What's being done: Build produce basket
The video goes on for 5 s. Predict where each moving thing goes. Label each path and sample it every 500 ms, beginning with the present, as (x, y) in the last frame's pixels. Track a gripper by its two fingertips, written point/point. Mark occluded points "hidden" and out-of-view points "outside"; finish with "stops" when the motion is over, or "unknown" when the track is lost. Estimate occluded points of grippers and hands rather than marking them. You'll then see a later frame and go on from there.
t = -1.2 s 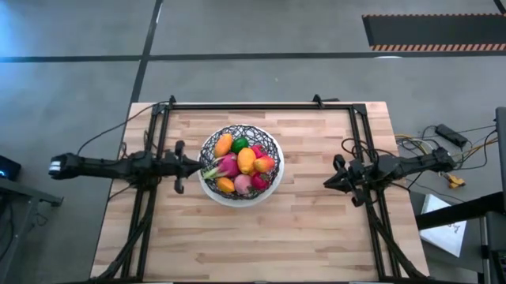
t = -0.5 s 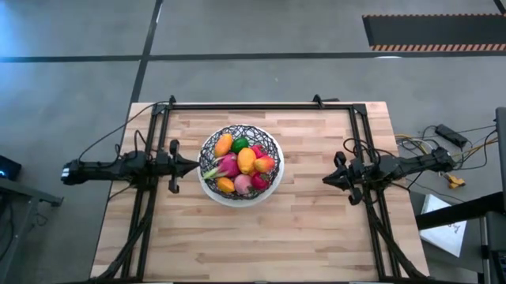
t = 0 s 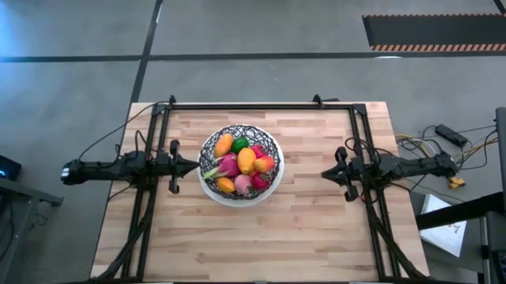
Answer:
robot's right gripper: (321, 178)/(321, 177) (319, 167)/(319, 166) stops

